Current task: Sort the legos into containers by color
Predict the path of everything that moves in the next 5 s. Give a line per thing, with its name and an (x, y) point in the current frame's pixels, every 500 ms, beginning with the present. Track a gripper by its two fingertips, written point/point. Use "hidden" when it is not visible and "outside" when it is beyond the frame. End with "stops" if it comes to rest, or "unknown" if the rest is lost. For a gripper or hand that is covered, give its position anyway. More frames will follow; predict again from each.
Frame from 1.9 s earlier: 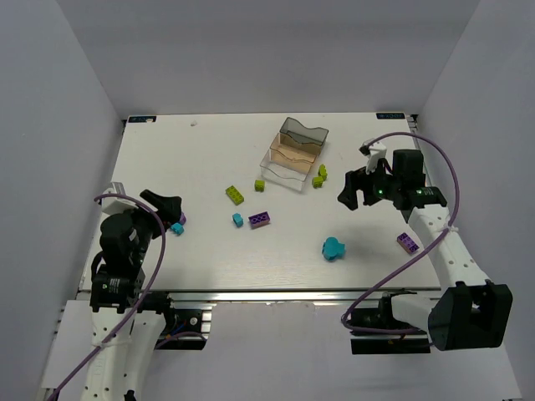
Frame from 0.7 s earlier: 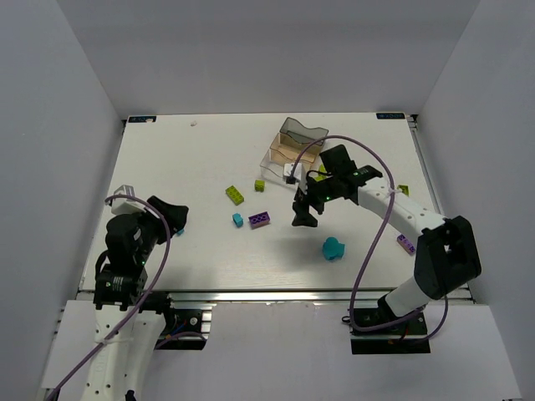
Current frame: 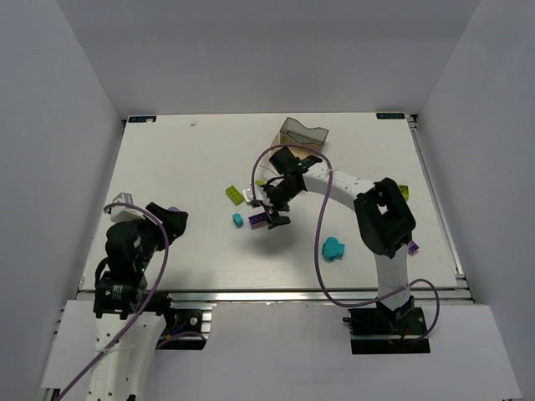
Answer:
purple rectangular brick: (259, 220) (257, 224) (258, 227) (261, 229) (278, 195) (296, 156) (297, 166) (297, 174) stops
robot's left gripper: (169, 224)/(185, 212) (169, 226)/(185, 215) (169, 227)/(185, 215) (168, 227)/(185, 215) (167, 228)/(184, 216) (167, 228)/(183, 216) (167, 230)/(184, 218) (167, 230)/(184, 218) (177, 225)/(179, 223) (166, 238)/(179, 224) (170, 234)/(184, 223)
robot's right gripper: (268, 228)/(258, 207) (265, 230)/(258, 212) (261, 233)/(256, 215) (258, 231)/(255, 223) (268, 197)/(269, 188) (294, 159)/(300, 151) (292, 164)/(297, 157) (290, 168)/(298, 157) (288, 177)/(296, 155) (285, 218)/(286, 196) (284, 218)/(286, 195)

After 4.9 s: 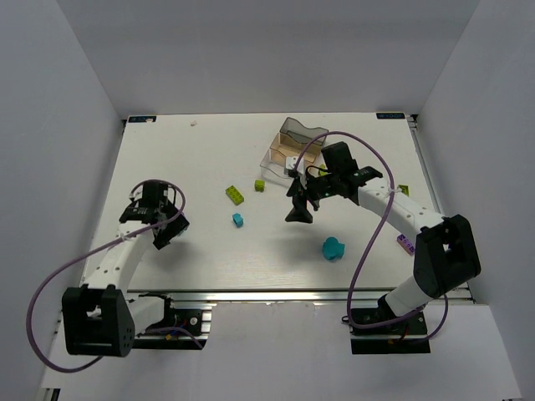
purple rounded brick: hidden hidden hidden hidden (185, 199) (229, 195) (240, 197) (246, 199) (247, 199) (254, 196) (273, 176)
long teal brick: hidden (177, 227) (178, 226) (178, 225) hidden (223, 199) (230, 200) (236, 201) (237, 202) (234, 201) (232, 197)
robot's left gripper: (168, 240)/(184, 228) (175, 227)/(185, 220) (172, 228)/(182, 222) (175, 228)/(182, 224) (174, 229)/(181, 226) (184, 215)/(189, 212) (229, 213)/(234, 212) (239, 219)/(244, 218) (241, 216)/(247, 215) (242, 218)/(247, 217) (234, 217)/(240, 216)
robot's right gripper: (284, 219)/(286, 196) (284, 217)/(287, 194) (284, 217)/(286, 193) (284, 217)/(286, 193) (284, 216)/(287, 193) (280, 212)/(286, 192) (254, 194)/(266, 191) (244, 195)/(256, 196) (243, 199)/(255, 202) (244, 198)/(249, 200) (254, 198)/(258, 200)

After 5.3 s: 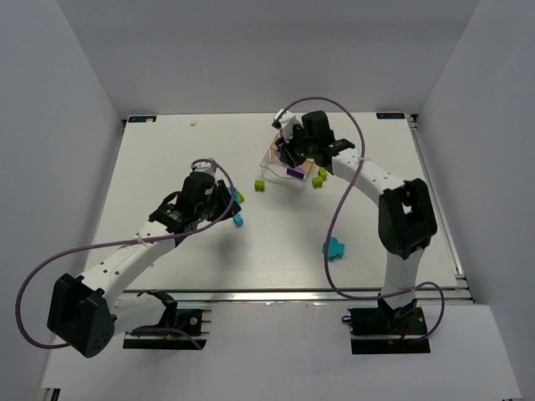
purple rounded brick: (282, 155) (277, 165) (283, 170) stops
long teal brick: (233, 195) (238, 187) (253, 172) (275, 158) (293, 149) stops
robot's left gripper: (233, 209)/(239, 207) (238, 201)/(243, 199) (253, 187)/(259, 185) (287, 157)/(291, 153) (294, 153)/(298, 148) (297, 156)/(301, 148) (298, 150)/(302, 142) (254, 156)/(264, 148) (211, 206)/(228, 195) (207, 220)/(222, 208) (205, 225)/(221, 214)
robot's right gripper: (281, 159)/(287, 152) (277, 164)/(288, 150) (295, 151)/(298, 148) (319, 160)/(334, 142) (329, 169)/(342, 156) (331, 175)/(345, 160) (330, 187)/(341, 169) (323, 225)/(331, 204) (328, 245)/(336, 223) (343, 265)/(348, 240) (342, 265)/(347, 241)

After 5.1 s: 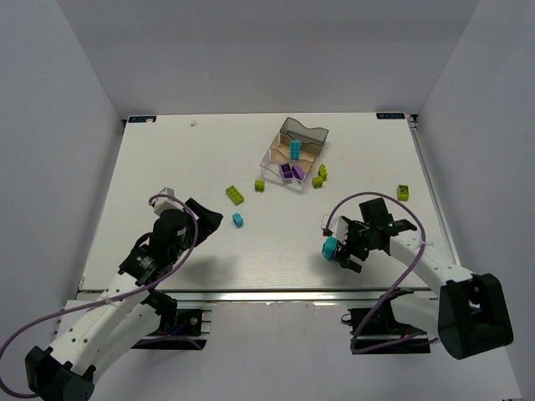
teal rounded brick: (332, 248) (331, 248) (327, 244) (310, 225) (295, 222) (290, 221) (288, 218) (283, 213) (265, 203) (254, 205) (251, 208)
teal square brick: hidden hidden (335, 245) (318, 227) (304, 223) (299, 221) (298, 219) (299, 219) (301, 207) (298, 171) hidden
robot's left gripper: (205, 226)/(220, 215) (207, 227)/(221, 215) (221, 223)/(234, 213) (255, 228)/(267, 222) (278, 224)/(289, 220) (284, 223)/(294, 219) (286, 223)/(292, 221) (284, 220)/(289, 218) (261, 205)/(266, 202) (252, 212)/(257, 209) (250, 212)/(255, 209)
robot's right gripper: (341, 265)/(347, 241) (338, 259)/(342, 239) (336, 253)/(338, 244) (317, 231)/(319, 221) (301, 230)/(301, 219) (296, 228)/(296, 217) (294, 226)/(294, 215) (295, 225)/(295, 213) (303, 219)/(305, 209) (295, 157)/(303, 153) (303, 153)/(311, 151)

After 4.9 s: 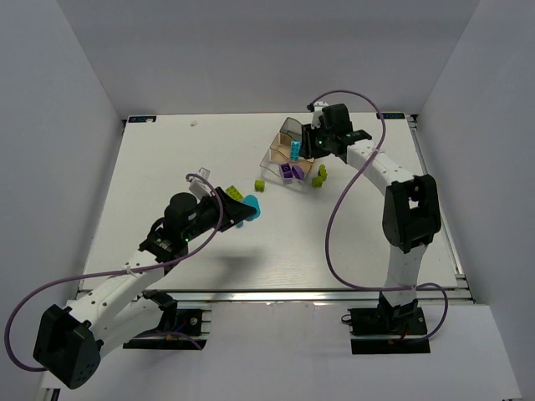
teal rounded brick: (251, 208) (252, 209) (259, 200) (268, 186) (287, 154) (285, 138) (283, 142) (281, 146) stops
robot's left gripper: (250, 212)/(255, 209) (251, 213)/(256, 210) (253, 209)/(259, 206) (267, 191)/(273, 188) (284, 159)/(291, 155) (282, 140)/(288, 134) (280, 144)/(288, 136) (281, 138)/(284, 136) (244, 155)/(244, 155) (201, 209)/(213, 201) (186, 232)/(198, 222)
robot's right gripper: (301, 153)/(309, 152) (302, 154)/(311, 152) (302, 151)/(315, 148) (298, 154)/(315, 144) (317, 171)/(317, 171) (325, 185)/(325, 185) (326, 185)/(326, 185) (320, 197)/(333, 179) (306, 200)/(314, 181) (261, 227)/(272, 208) (233, 227)/(251, 212)

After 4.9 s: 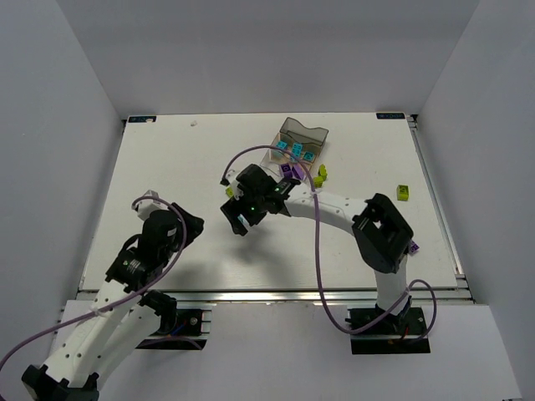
small teal brick: (237, 220) (237, 220) (237, 220) hidden (264, 172) hidden hidden hidden hidden hidden hidden
robot's left gripper: (189, 229)/(201, 220) (183, 236)/(195, 225) (183, 236)/(195, 225) (184, 235)/(196, 224) (187, 234)/(199, 222) (192, 232)/(204, 221) (194, 232)/(206, 221) (196, 228)/(212, 215) (205, 227)/(222, 214) (213, 223)/(231, 212) (215, 221)/(232, 209)
robot's right gripper: (235, 231)/(252, 214) (231, 226)/(247, 214) (233, 225)/(245, 216) (239, 222)/(244, 217) (274, 165)/(278, 160) (303, 150)/(308, 146) (304, 154)/(311, 149) (308, 161)/(324, 147) (364, 210)/(383, 193) (398, 238)/(416, 222) (401, 247)/(415, 234)

